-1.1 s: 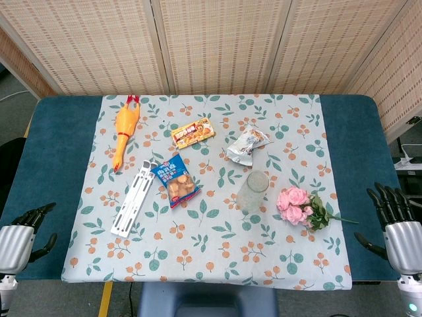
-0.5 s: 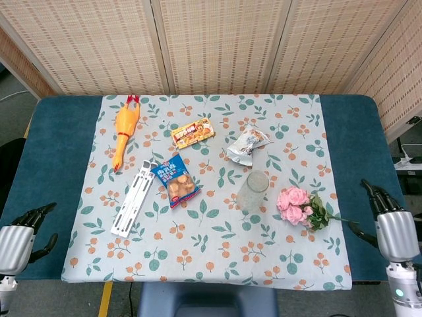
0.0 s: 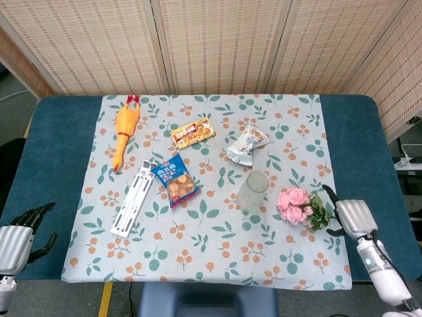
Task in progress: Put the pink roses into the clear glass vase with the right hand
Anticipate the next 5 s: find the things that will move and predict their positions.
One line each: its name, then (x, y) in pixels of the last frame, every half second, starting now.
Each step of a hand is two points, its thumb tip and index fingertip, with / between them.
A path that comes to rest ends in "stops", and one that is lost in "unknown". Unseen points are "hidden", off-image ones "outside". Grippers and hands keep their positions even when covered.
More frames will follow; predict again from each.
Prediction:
pink rose bouquet: (304, 208) (302, 207) (304, 207) (311, 210) (317, 215) (275, 202) (265, 187) (258, 178) (258, 174) (255, 172) (248, 163)
right robot hand: (328, 230)/(323, 186) (307, 223)/(305, 184) (309, 220)/(305, 193) (321, 220)/(317, 197) (334, 223)/(328, 201) (295, 209)/(286, 187) (285, 196)/(277, 174) (276, 186)/(268, 166) (275, 183)/(268, 163) (272, 181)/(264, 160) (266, 174)/(258, 153)

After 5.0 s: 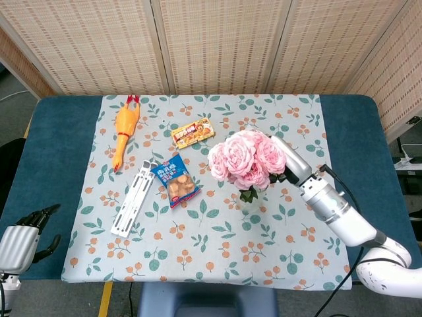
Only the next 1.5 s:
pink rose bouquet: (248, 163) (249, 160) (263, 164) (277, 165)
right robot hand: (266, 174)/(258, 153) (265, 171)/(259, 151) (277, 176)/(270, 156) (288, 178)/(281, 158)

